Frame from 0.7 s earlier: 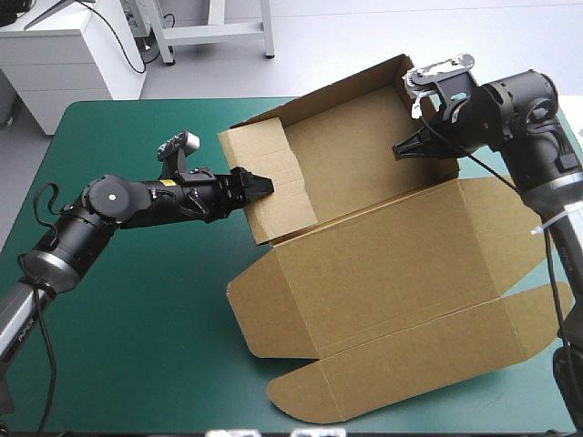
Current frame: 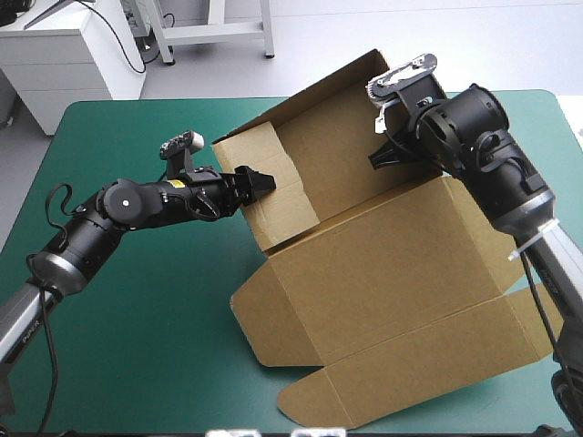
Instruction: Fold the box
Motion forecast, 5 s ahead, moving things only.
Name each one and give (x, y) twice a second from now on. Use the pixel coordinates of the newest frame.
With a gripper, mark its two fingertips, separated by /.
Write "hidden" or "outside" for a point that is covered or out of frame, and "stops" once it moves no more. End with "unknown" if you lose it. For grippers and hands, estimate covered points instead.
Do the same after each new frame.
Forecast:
brown cardboard box: (383, 253) (390, 256) (389, 257) (367, 257) (353, 270) (341, 290) (338, 292) stops
left gripper: (274, 182)/(268, 188) (269, 194)/(264, 200) (260, 199)/(255, 204) (249, 190)/(243, 192) (256, 190)/(249, 192) (264, 197)/(257, 197) (269, 193)/(252, 193) (273, 186)/(244, 186) (266, 173)/(235, 171) (252, 155)/(224, 150) (216, 235)/(190, 222)
right gripper: (410, 146)/(419, 144) (411, 145)/(421, 142) (411, 146)/(420, 143) (406, 157)/(415, 156) (406, 181)/(414, 180) (409, 217)/(416, 217) (399, 216)/(421, 216) (386, 206)/(426, 206) (388, 207)/(434, 206) (397, 212)/(444, 211) (403, 224)/(430, 224)

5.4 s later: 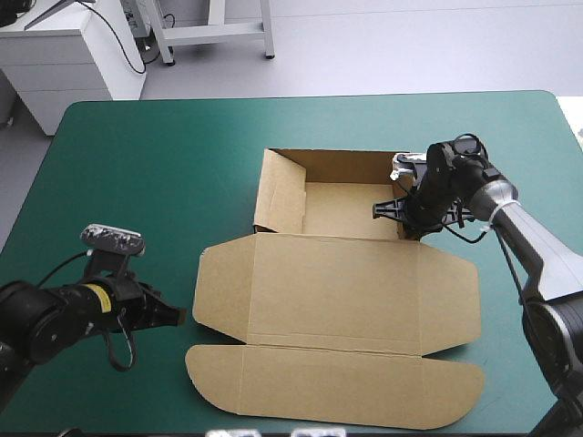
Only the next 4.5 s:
brown cardboard box: (336, 290) (360, 240) (456, 169) (473, 188) (487, 204) stops
left gripper: (184, 316)/(159, 296) (164, 370)/(144, 337) (161, 372)/(143, 337) (161, 373)/(143, 337) (161, 372)/(143, 336) (160, 367)/(142, 327) (158, 361)/(142, 319) (144, 371)/(130, 316) (133, 394)/(120, 328) (138, 403)/(126, 340)
right gripper: (406, 234)/(414, 235) (426, 178)/(434, 179) (549, 128)/(556, 130) (559, 156)/(571, 164) (558, 181)/(573, 191) (510, 198)/(526, 193) (462, 215)/(478, 194) (445, 274)/(463, 229) (463, 352)/(489, 286) (470, 374)/(501, 304)

